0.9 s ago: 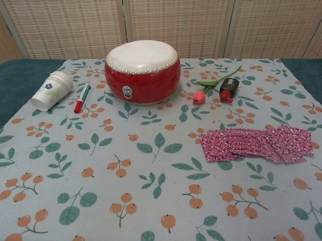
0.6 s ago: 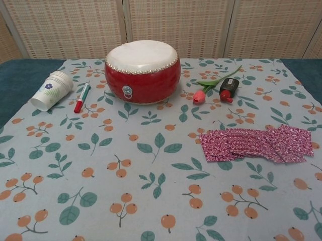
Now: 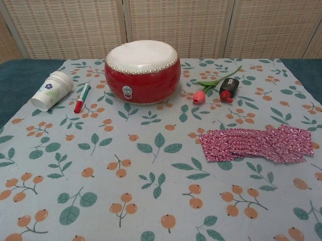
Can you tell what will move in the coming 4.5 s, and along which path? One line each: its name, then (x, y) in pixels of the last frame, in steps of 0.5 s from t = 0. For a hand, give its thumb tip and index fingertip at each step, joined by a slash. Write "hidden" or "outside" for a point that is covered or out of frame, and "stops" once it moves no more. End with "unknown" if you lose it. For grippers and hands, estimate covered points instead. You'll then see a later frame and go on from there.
playing card with red patterned back: (297, 141) (296, 140) (296, 140) (293, 142) (292, 143) (292, 143) (292, 143) (291, 142) (308, 138) (321, 137)
right robot hand: outside (321, 152)/(298, 136) (321, 154)/(303, 138) outside outside outside outside (320, 147)/(292, 135) (321, 146)/(307, 133) outside

